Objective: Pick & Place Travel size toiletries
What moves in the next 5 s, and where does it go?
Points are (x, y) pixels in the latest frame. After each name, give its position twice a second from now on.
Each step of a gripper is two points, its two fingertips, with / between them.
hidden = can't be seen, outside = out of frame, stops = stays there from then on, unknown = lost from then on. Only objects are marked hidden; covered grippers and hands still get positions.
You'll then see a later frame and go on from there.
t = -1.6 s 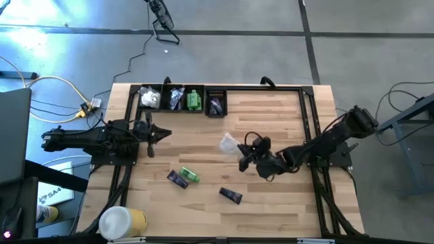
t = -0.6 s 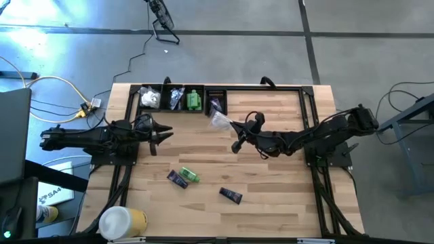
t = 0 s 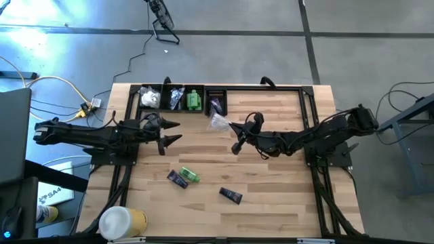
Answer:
clear bag with white contents: (220, 123) (218, 126) (216, 129) (216, 131) (216, 131) (216, 131) (216, 131) (216, 130) (212, 125) (188, 103) (168, 95)
robot's left gripper: (180, 124)/(182, 135) (192, 128)/(193, 138) (205, 127)/(207, 137) (217, 128)/(220, 139) (218, 129)/(220, 138) (219, 131)/(220, 137) (219, 132)/(220, 136) (219, 132)/(219, 135) (217, 128)/(218, 132) (183, 100)/(186, 102) (161, 97)/(165, 99)
robot's right gripper: (230, 124)/(230, 124) (228, 126)/(228, 126) (226, 129)/(226, 129) (226, 131)/(226, 130) (226, 131)/(226, 131) (226, 131)/(226, 131) (226, 131)/(226, 131) (224, 133)/(226, 129) (235, 134)/(241, 123) (240, 135)/(247, 124) (240, 134)/(247, 124)

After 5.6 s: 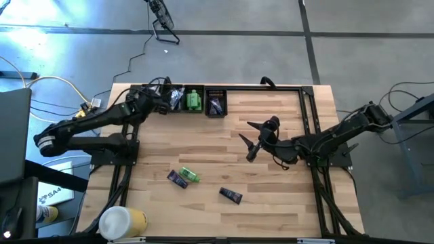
robot's left gripper: (151, 96)/(154, 97) (149, 92)/(152, 93) (150, 96)/(153, 96) (151, 99)/(154, 100) (146, 97)/(154, 99) (147, 89)/(155, 91) (150, 91)/(158, 93) (152, 90)/(160, 92) (160, 92)/(161, 92) (159, 92)/(159, 92) (162, 92)/(162, 92)

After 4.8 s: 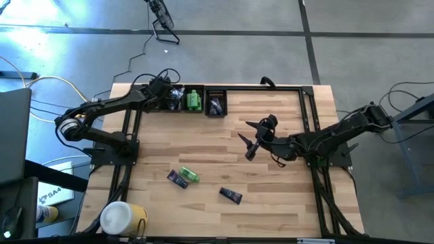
robot's left gripper: (160, 93)/(160, 93) (161, 81)/(161, 81) (165, 82)/(165, 82) (163, 86)/(163, 86) (163, 87)/(163, 87) (172, 92)/(172, 92) (171, 109)/(171, 109) (177, 122)/(177, 122) (178, 140)/(178, 140) (179, 151)/(179, 151) (179, 152)/(179, 152)
robot's right gripper: (239, 133)/(246, 123) (239, 134)/(245, 123) (239, 135)/(245, 125) (239, 136)/(245, 125) (239, 136)/(245, 125) (239, 137)/(245, 126) (239, 136)/(245, 125) (237, 138)/(243, 127) (237, 138)/(243, 127) (237, 138)/(243, 127) (235, 143)/(240, 133)

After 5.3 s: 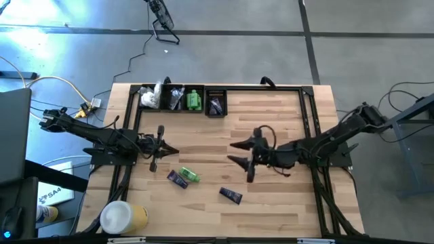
robot's right gripper: (230, 155)/(232, 145) (216, 174)/(220, 165) (222, 196)/(224, 187) (221, 193)/(224, 184) (221, 194)/(224, 185) stops

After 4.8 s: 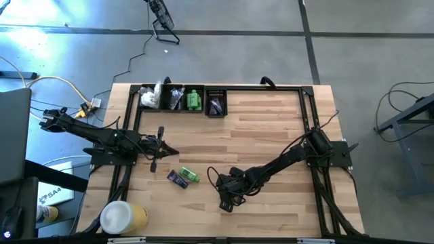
robot's left gripper: (179, 153)/(179, 153) (179, 153)/(179, 153) (179, 153)/(179, 153) (179, 153)/(179, 153) (179, 152)/(179, 152) (179, 151)/(179, 151) (179, 150)/(179, 150) (179, 145)/(179, 145) stops
robot's right gripper: (221, 197)/(224, 189) (221, 196)/(224, 188) (221, 194)/(223, 189) (221, 194)/(223, 189) (210, 181)/(212, 175) (202, 138)/(205, 133) (204, 110)/(206, 105) (208, 97)/(210, 93) (210, 95)/(212, 91) (209, 97)/(211, 90) (214, 97)/(215, 91)

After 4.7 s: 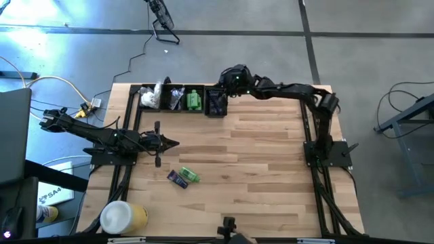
robot's left gripper: (179, 143)/(179, 143) (179, 143)/(179, 143) (179, 145)/(179, 145) (179, 145)/(179, 145) (179, 145)/(179, 145) (179, 145)/(179, 145) (179, 145)/(179, 145) (185, 145)/(185, 145) (194, 152)/(194, 152) (197, 161)/(197, 161) (194, 163)/(194, 163)
robot's right gripper: (210, 96)/(213, 88) (217, 104)/(218, 101) (216, 124)/(216, 124) (216, 133)/(216, 133) (242, 128)/(242, 128) (260, 132)/(260, 132) (270, 133)/(270, 133) (268, 135)/(268, 135) stops

